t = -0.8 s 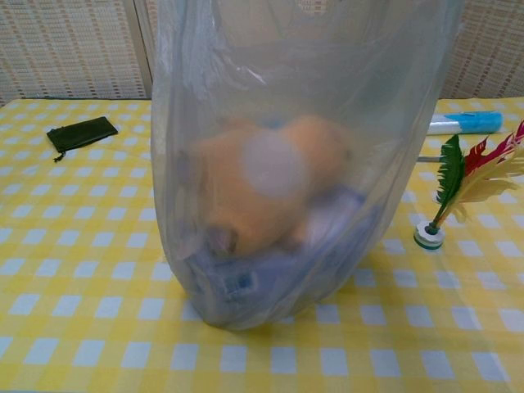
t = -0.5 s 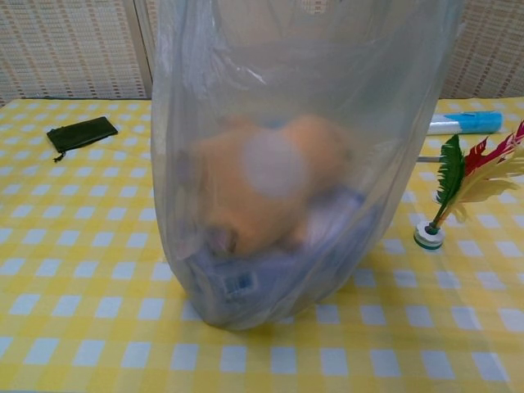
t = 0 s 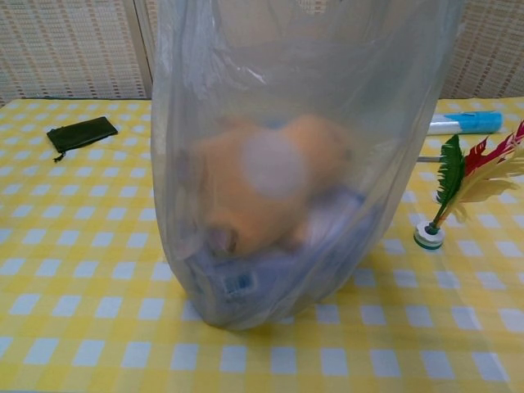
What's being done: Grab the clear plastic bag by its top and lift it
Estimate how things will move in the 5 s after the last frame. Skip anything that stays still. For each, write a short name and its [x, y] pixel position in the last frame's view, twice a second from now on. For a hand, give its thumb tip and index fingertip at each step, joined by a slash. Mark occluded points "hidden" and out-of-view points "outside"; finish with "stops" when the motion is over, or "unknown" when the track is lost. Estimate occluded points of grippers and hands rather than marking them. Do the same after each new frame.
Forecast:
filled clear plastic bag: [290, 152] [290, 152] [290, 152] [290, 152] [290, 152] [290, 152] [290, 155] [299, 161] [301, 171] [306, 174] [309, 177]
black five-fingered robot hand: outside outside [0, 97]/[12, 13] [62, 93]/[114, 5] [134, 86]/[189, 2] [198, 86]/[262, 0] [240, 96]/[318, 0] [312, 19]/[387, 0] [354, 0]/[434, 0] [389, 0]/[475, 0] [426, 0]/[516, 0]

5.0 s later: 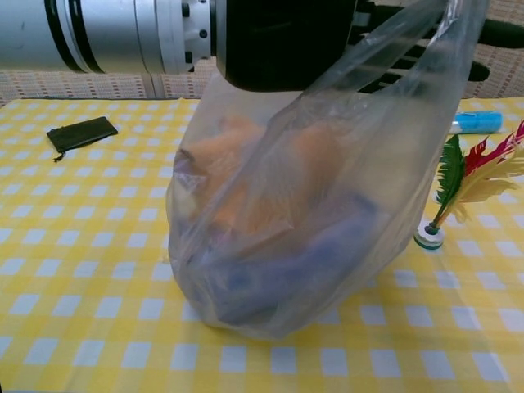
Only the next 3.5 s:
filled clear plastic bag: [309, 177] [311, 170] [296, 165] [290, 160] [274, 154] [251, 147] [208, 91] [169, 37]
black five-fingered robot hand: [426, 0]/[516, 0] [434, 0]/[516, 0] [418, 0]/[483, 0] outside outside outside outside outside

